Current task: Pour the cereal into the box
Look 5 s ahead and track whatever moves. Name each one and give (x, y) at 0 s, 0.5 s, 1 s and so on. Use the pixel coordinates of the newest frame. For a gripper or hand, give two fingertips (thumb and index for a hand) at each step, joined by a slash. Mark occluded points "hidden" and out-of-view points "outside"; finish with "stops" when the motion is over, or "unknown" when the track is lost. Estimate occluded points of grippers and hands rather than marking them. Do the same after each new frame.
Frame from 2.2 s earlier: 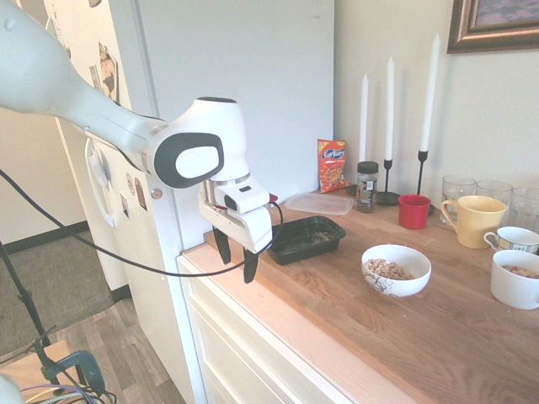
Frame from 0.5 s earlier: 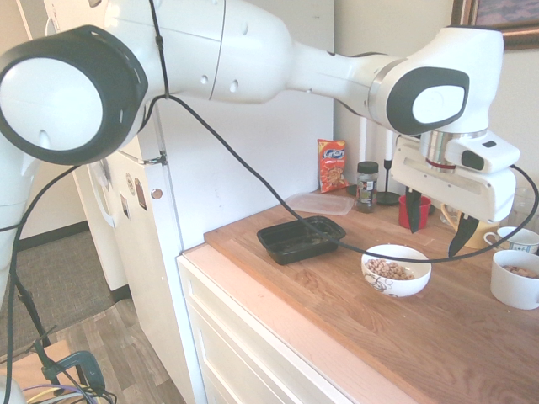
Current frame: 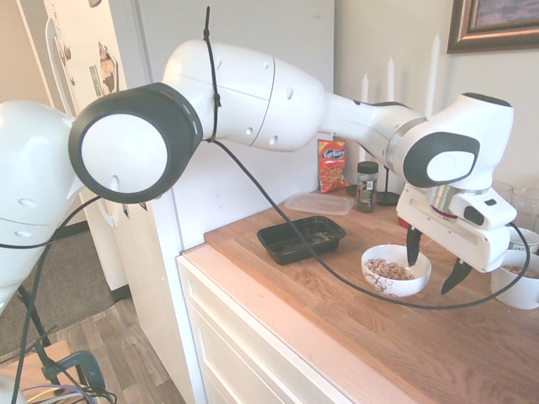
white patterned bowl: (396, 270) (396, 270) (396, 270) (400, 273) (400, 270) (399, 255) (379, 221) (342, 202) (326, 204) (320, 207) (312, 209)
cereal: (389, 271) (389, 271) (389, 271) (392, 273) (393, 270) (394, 255) (375, 224) (340, 206) (324, 209) (317, 213) (309, 217)
robot gripper: (411, 266)/(441, 294) (413, 282)/(440, 313) (410, 283)/(428, 311) (414, 287)/(420, 303) (417, 282)/(420, 299) (418, 262)/(422, 276) (398, 225)/(404, 237) (359, 202)/(367, 211) (341, 198)/(348, 206) (331, 197)/(339, 204) (322, 195)/(330, 199)

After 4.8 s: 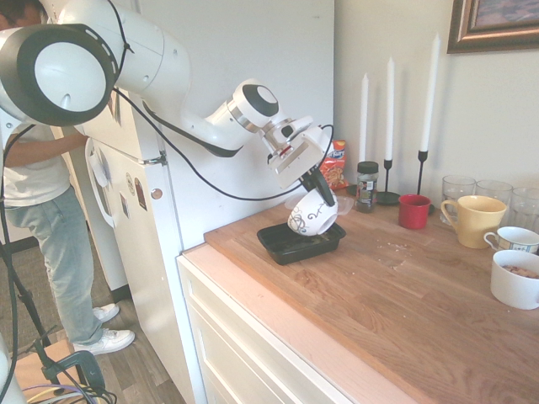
white patterned bowl: (312, 212) (311, 205) (318, 206) (325, 202) (329, 198) (329, 193) (327, 190) (339, 196) (351, 202) (363, 214) (376, 234)
cereal: (310, 219) (307, 215) (299, 240) (302, 241) stops
robot gripper: (324, 200)/(332, 206) (319, 187)/(328, 189) (324, 187)/(333, 187) (329, 183)/(338, 181) (331, 178)/(340, 175) (329, 172)/(338, 169) (330, 172)/(338, 169) (348, 185)/(355, 187) (366, 199)/(372, 205) (381, 216)/(387, 227) (393, 240)/(397, 252)
human hand: (93, 135)/(98, 141) outside outside outside outside (84, 154)/(87, 162) outside outside outside (55, 216)/(57, 227) outside

